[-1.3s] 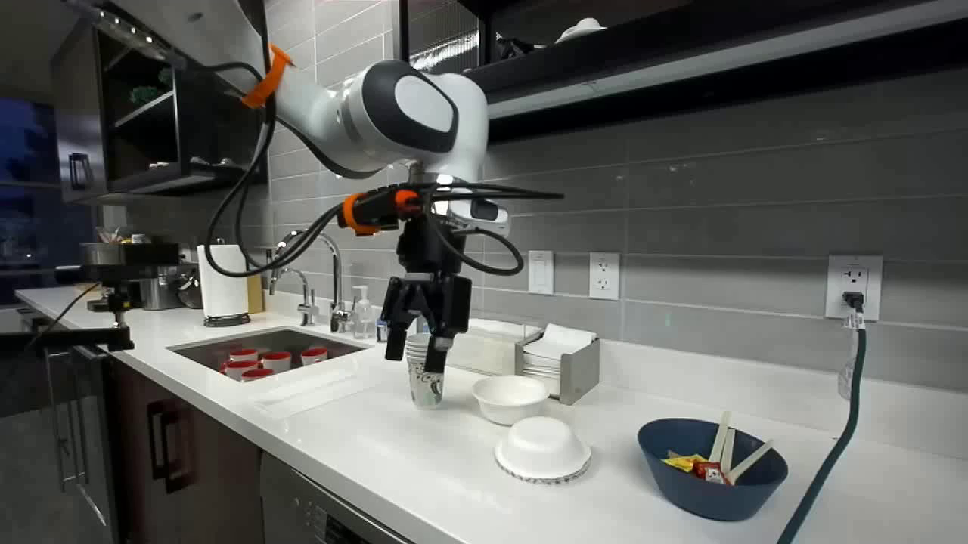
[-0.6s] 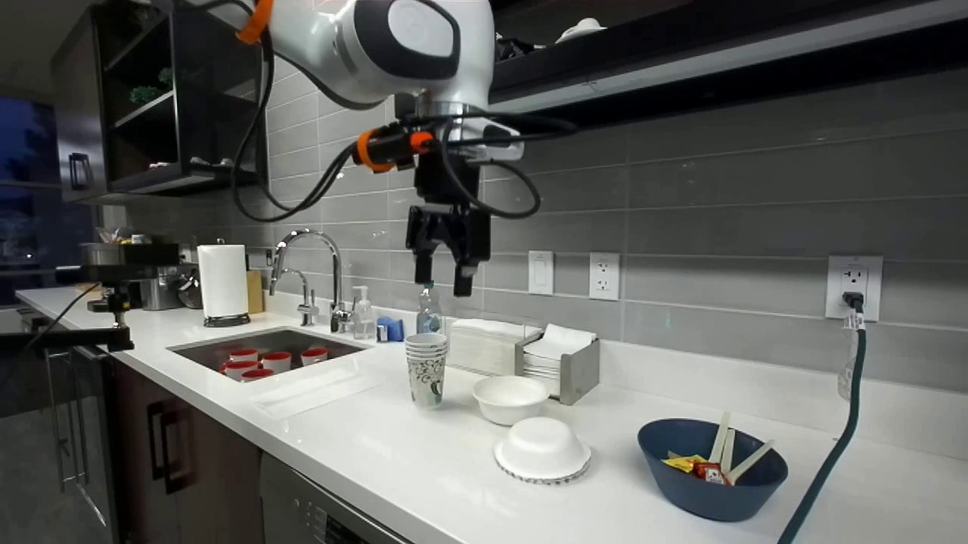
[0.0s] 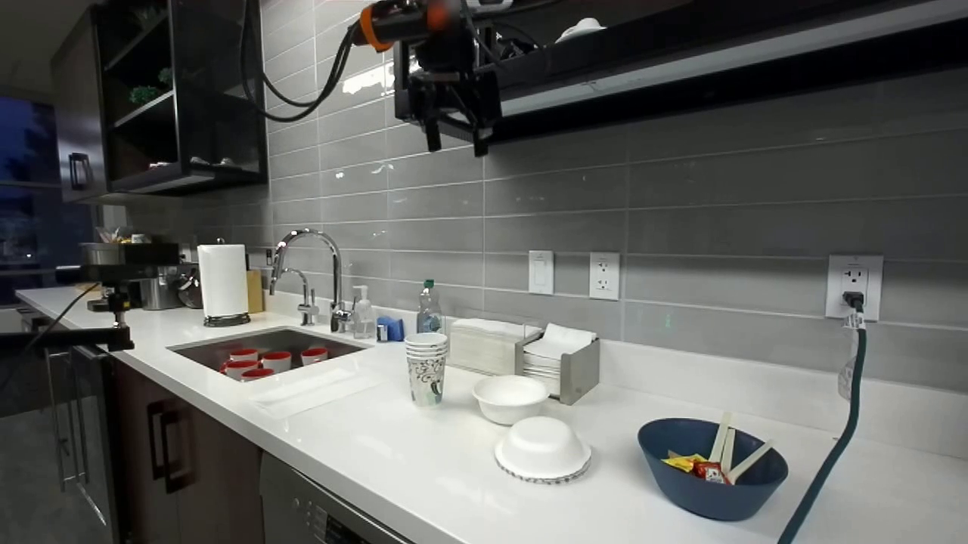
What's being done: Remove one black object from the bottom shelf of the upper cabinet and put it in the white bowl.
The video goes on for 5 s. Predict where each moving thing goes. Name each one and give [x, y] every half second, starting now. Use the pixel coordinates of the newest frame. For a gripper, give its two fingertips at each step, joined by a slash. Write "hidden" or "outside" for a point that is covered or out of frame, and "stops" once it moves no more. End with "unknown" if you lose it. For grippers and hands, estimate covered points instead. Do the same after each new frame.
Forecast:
small black object: [514, 51] [514, 51] [514, 51] [514, 51] [514, 51] [514, 51] [514, 51] [493, 36] [472, 20] [454, 12] [478, 95]
gripper: [483, 155]/[441, 151] [497, 92]/[453, 92] [499, 81]/[455, 83] [497, 3]/[451, 12] [514, 31]/[473, 36] [522, 33]/[482, 38] [524, 45]/[494, 49] [527, 46]/[515, 50] [500, 10]/[494, 11] [471, 1]/[464, 2] [506, 149]/[499, 149]

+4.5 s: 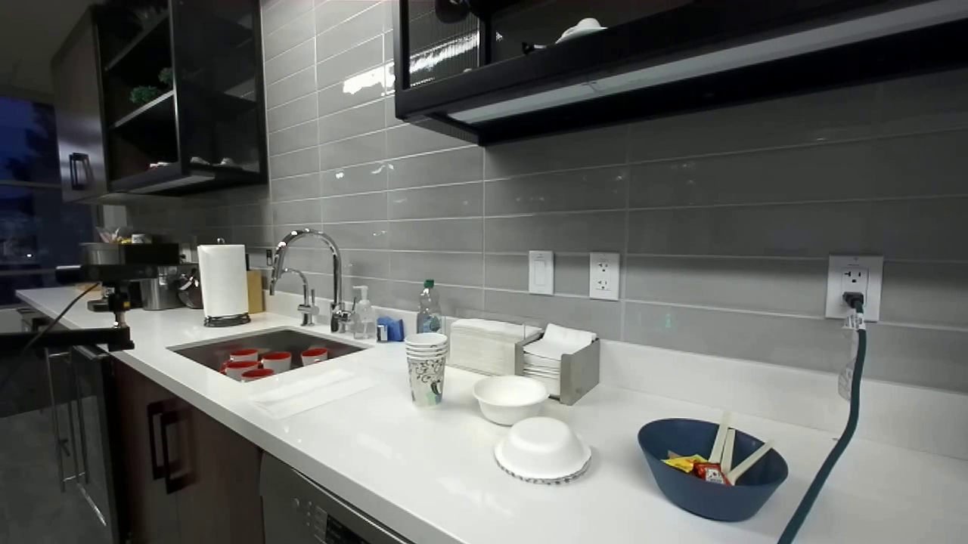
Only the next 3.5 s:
small black object: [452, 6] [477, 89] [501, 172] [505, 249] [495, 322] [493, 361] [496, 378] [499, 395]
gripper: outside [503, 141]/[496, 141] [527, 199]/[521, 199] [505, 257]/[499, 255] [495, 335]/[489, 333] [509, 354]/[500, 351] [518, 345]/[490, 336] [470, 320]/[424, 304]

